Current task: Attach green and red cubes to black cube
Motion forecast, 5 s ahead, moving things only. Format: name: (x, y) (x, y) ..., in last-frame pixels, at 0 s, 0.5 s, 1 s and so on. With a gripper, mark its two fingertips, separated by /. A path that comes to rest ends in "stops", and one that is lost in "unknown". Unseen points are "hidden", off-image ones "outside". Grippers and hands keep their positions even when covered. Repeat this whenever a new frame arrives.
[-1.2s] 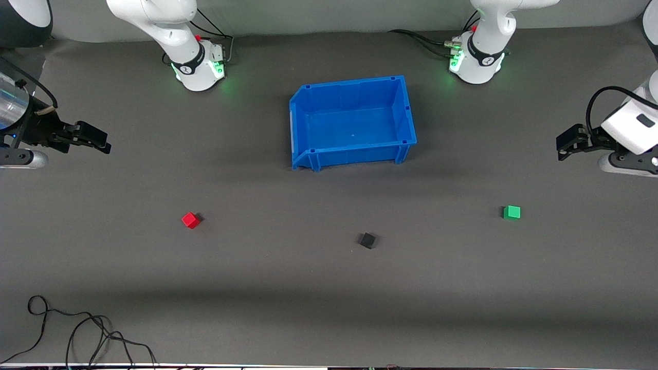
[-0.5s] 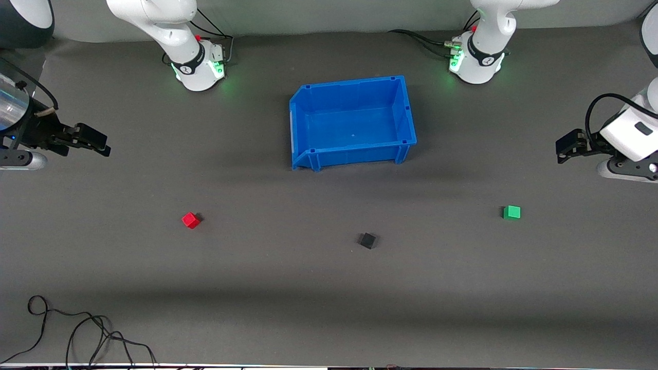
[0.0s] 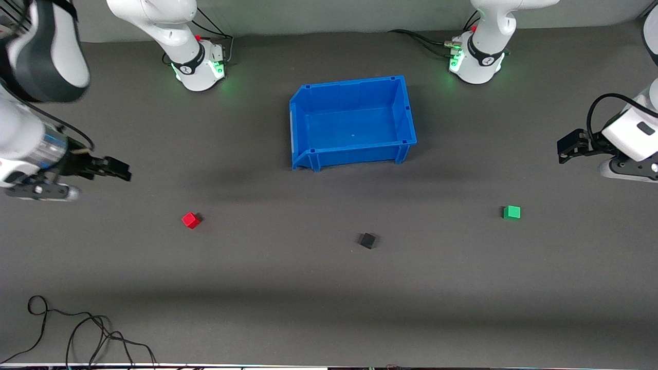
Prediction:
red cube: (190, 220) (190, 220) (190, 220) (190, 220) (190, 220) (191, 221) (197, 225) (223, 233) (264, 241) (305, 248) (328, 245)
green cube: (512, 213) (512, 213) (512, 213) (512, 213) (512, 213) (512, 213) (512, 213) (512, 214) (512, 217) (512, 219) (481, 225)
robot's left gripper: (562, 160)/(608, 165) (572, 161)/(617, 159) (576, 172)/(610, 150) (555, 198)/(574, 169) (532, 221)/(541, 193) (517, 225)/(524, 199) (515, 228)/(520, 202) (513, 228)/(519, 204) (513, 221)/(515, 211) (516, 224)/(517, 214) (497, 234)/(497, 222)
robot's right gripper: (96, 176)/(129, 178) (142, 189)/(170, 190) (158, 215)/(185, 217) (177, 212)/(198, 225) (171, 212)/(188, 229) (186, 218)/(197, 232) (188, 223)/(194, 231) (216, 233)/(220, 243) (266, 239)/(267, 251) (304, 244)/(304, 256) (329, 244)/(327, 256)

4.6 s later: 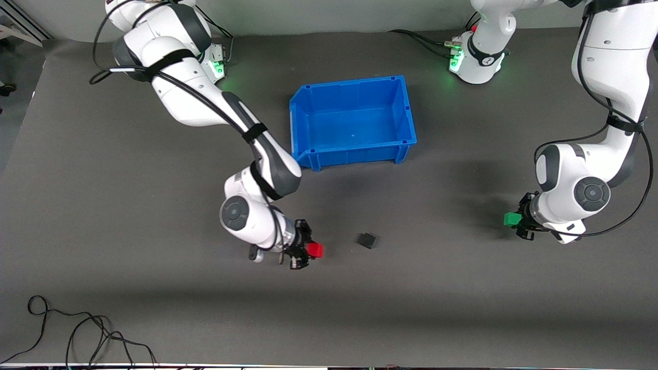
red cube: (315, 250) (332, 244) (349, 238) (353, 237) stops
green cube: (512, 220) (471, 227) (431, 234) (408, 243) (389, 241) (384, 242) (379, 244) stops
robot's left gripper: (515, 226)/(516, 216) (486, 236)/(486, 225) (435, 241)/(436, 230) (413, 251)/(414, 240) (392, 248)/(394, 237) (382, 251)/(385, 241) (381, 255)/(385, 239) (384, 260)/(391, 234) (427, 273)/(434, 243) (491, 244)/(508, 212) (584, 189)/(615, 161)
robot's right gripper: (313, 246)/(312, 258) (335, 241)/(334, 253) (348, 235)/(347, 246) (351, 233)/(350, 244) (352, 232)/(351, 244) (352, 232)/(351, 243) (353, 230)/(352, 243) (350, 230)/(347, 258) (327, 228)/(323, 259) (258, 196)/(261, 226) (162, 167)/(180, 190)

